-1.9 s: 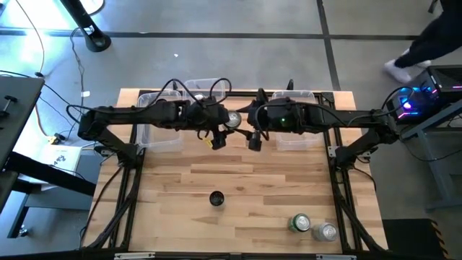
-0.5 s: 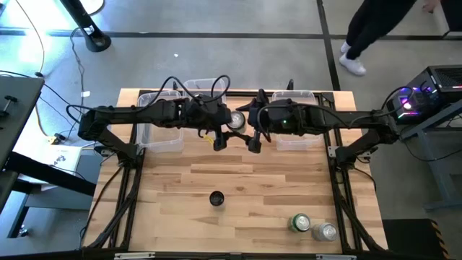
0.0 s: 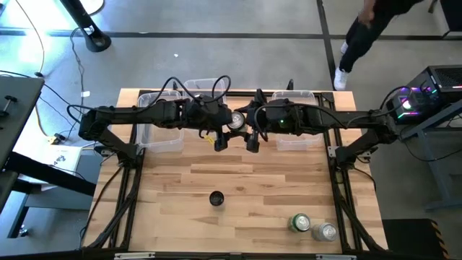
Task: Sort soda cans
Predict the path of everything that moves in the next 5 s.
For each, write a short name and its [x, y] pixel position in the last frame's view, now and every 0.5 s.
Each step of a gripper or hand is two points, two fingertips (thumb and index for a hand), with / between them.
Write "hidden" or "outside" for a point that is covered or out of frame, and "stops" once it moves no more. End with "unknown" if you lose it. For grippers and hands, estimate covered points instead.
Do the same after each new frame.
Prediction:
green soda can: [235, 121] [238, 121] [252, 118] [267, 115] [275, 112] [255, 111] [250, 109] [253, 114] [253, 122] [253, 130] [256, 131]
clear plastic bin: [296, 121] [296, 121] [293, 120] [290, 120] [285, 120] [265, 119] [257, 118] [256, 118] [256, 118] [256, 118] [261, 121]
hand on the left: [370, 22]/[365, 26] [356, 43]/[349, 45] [391, 103]/[384, 107] [427, 164]/[419, 169] [455, 213]/[447, 219] outside outside outside outside outside outside
robot's left gripper: [238, 118]/[240, 133] [230, 112]/[234, 132] [214, 103]/[221, 120] [204, 104]/[213, 117] [201, 107]/[211, 120] [195, 104]/[204, 117] stops
robot's right gripper: [231, 131]/[234, 114] [234, 129]/[237, 113] [264, 133]/[268, 119] [284, 110]/[294, 101] [268, 113]/[279, 107] [247, 113]/[257, 107] [242, 107]/[251, 101] [242, 108]/[255, 101] [240, 112]/[252, 103] [241, 133]/[249, 122] [253, 139]/[262, 129]

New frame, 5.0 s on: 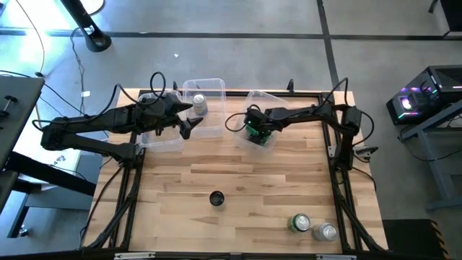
green soda can: [256, 131] [253, 121] [248, 109] [242, 114] [236, 119] [230, 123] [219, 109] [221, 108] [231, 109] [249, 107] [266, 105]
robot's left gripper: [193, 105]/[203, 118] [193, 105]/[203, 118] [211, 101]/[219, 119] [234, 108]/[236, 128] [238, 113]/[239, 134] [232, 114]/[234, 131] [213, 95]/[218, 112] [218, 98]/[219, 115] [223, 99]/[224, 116] [216, 101]/[221, 121] [211, 113]/[217, 129]
robot's right gripper: [253, 139]/[262, 129] [253, 128]/[258, 117] [244, 121]/[248, 107] [237, 131]/[240, 116] [235, 138]/[236, 123] [238, 133]/[242, 112] [248, 123]/[254, 104] [236, 117]/[238, 97] [234, 119]/[235, 101] [249, 109]/[253, 93] [264, 109]/[273, 98]

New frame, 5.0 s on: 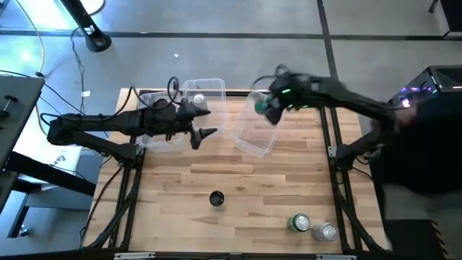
green soda can: [266, 105] [257, 105] [248, 105] [245, 108] [247, 113] stops
clear plastic bin: [258, 124] [255, 119] [251, 114] stops
robot's left gripper: [211, 113]/[217, 129] [215, 120]/[221, 133] [213, 121]/[220, 133] [213, 120]/[220, 132] [213, 120]/[220, 132] [213, 120]/[220, 132] [213, 120]/[220, 132] [213, 120]/[220, 132] [209, 116]/[216, 129] [211, 124]/[216, 138] [217, 130]/[219, 144]
robot's right gripper: [264, 109]/[273, 98] [256, 115]/[263, 105] [243, 106]/[249, 95] [246, 112]/[252, 102] [243, 113]/[250, 104] [243, 116]/[249, 108] [242, 117]/[251, 106] [241, 114]/[250, 102] [246, 104]/[254, 90] [259, 156]/[269, 139] [289, 211]/[305, 199]

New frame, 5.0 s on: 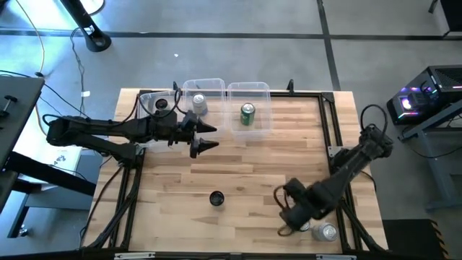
green soda can: [299, 223] [299, 223] [299, 223] [282, 170] [264, 118] [255, 116] [253, 118] [254, 121] stops
robot's left gripper: [217, 130]/[219, 144] [216, 131]/[219, 143] [216, 129]/[219, 141] [216, 126]/[219, 137] [204, 105]/[202, 119] [191, 106]/[190, 120] [190, 101]/[191, 113] [190, 100]/[191, 112] [190, 100]/[191, 112] [190, 104]/[192, 116] [191, 109]/[192, 121]
robot's right gripper: [289, 211]/[305, 199] [296, 226]/[310, 214] [300, 231]/[314, 219] [299, 209]/[307, 197] [263, 126]/[273, 115] [257, 121]/[264, 111] [255, 129]/[260, 119] [251, 129]/[258, 117] [255, 129]/[263, 116] [248, 114]/[257, 100] [272, 194]/[281, 177]

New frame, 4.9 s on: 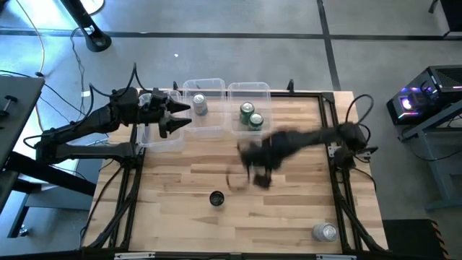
silver and blue soda can: [325, 232] [325, 232] [325, 232] [325, 232] [321, 228] [283, 186] [238, 135] [208, 108] [211, 115] [220, 118] [218, 121]
robot's left gripper: [191, 107]/[192, 120] [192, 111]/[191, 124] [192, 112]/[191, 125] [192, 111]/[191, 124] [192, 108]/[191, 121] [190, 93]/[187, 104] [189, 91]/[191, 106] [180, 91]/[186, 109] [189, 91]/[195, 110] [216, 106]/[216, 126] [219, 115]/[219, 133]
robot's right gripper: [261, 178]/[270, 161] [302, 223]/[317, 210] [318, 237]/[334, 226] [320, 241]/[335, 230] [322, 241]/[332, 230] [261, 167]/[268, 157] [222, 124]/[227, 114] [211, 118]/[218, 110] [215, 121]/[219, 110] [225, 127]/[228, 114] [225, 133]/[226, 119]

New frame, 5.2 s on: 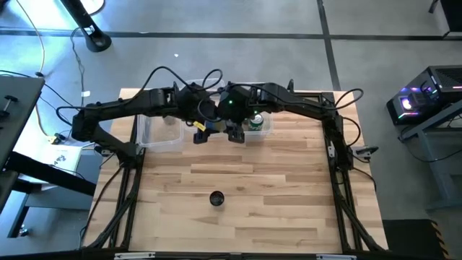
silver and blue soda can: [217, 123] [213, 120] [210, 116] [211, 106] [211, 102] [216, 98] [213, 99] [211, 100] [208, 102] [203, 100] [200, 101]
robot's left gripper: [220, 115]/[220, 132] [218, 119]/[218, 131] [209, 111]/[210, 123] [210, 109]/[211, 112] [204, 103]/[205, 106] [192, 87]/[197, 99] [200, 88]/[203, 108] [206, 96]/[208, 115] [211, 100]/[213, 115] [205, 98]/[208, 111] [202, 100]/[207, 110]
robot's right gripper: [223, 133]/[224, 119] [222, 134]/[222, 119] [216, 126]/[217, 110] [213, 113]/[216, 99] [211, 104]/[214, 91] [214, 102]/[217, 88] [211, 105]/[213, 90] [209, 111]/[207, 96] [208, 111]/[208, 96] [214, 91]/[217, 71] [198, 98]/[202, 80]

